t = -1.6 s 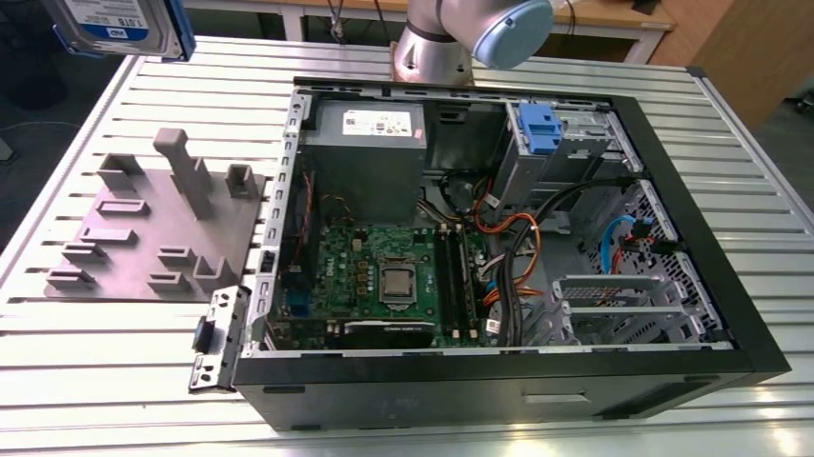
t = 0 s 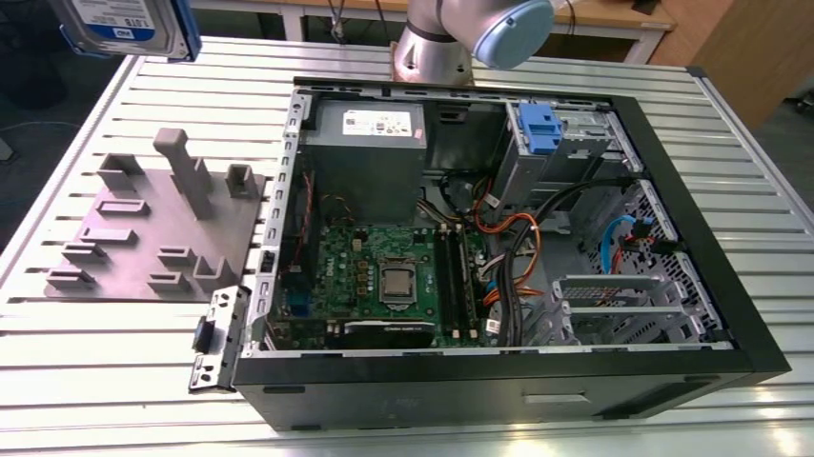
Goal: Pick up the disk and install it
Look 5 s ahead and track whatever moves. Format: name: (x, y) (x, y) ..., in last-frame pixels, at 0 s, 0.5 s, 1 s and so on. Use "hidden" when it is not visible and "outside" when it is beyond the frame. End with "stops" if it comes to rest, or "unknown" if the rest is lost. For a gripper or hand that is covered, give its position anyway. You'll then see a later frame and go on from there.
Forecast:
hard disk in blue caddy: (122, 18) (126, 18) (128, 18) (130, 18) (131, 18) (132, 18) (135, 18) stops

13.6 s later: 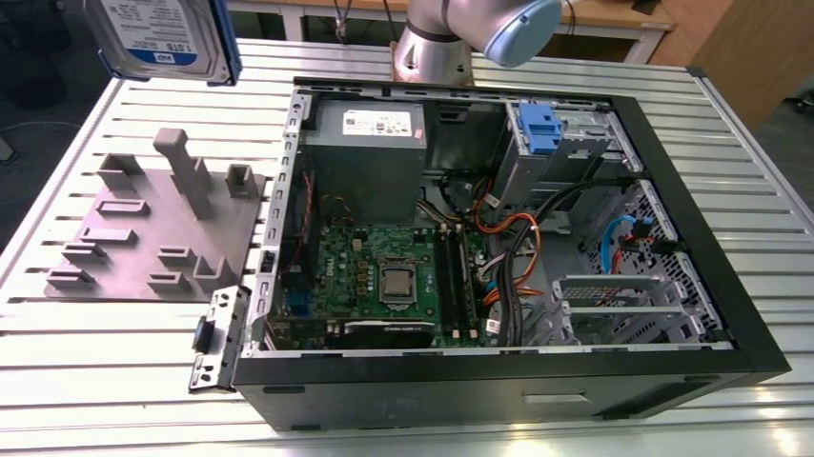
hard disk in blue caddy: (160, 32) (162, 32) (163, 32) (164, 32) (165, 32) (168, 32) (171, 32) (172, 32) (172, 33) (173, 35) (179, 36)

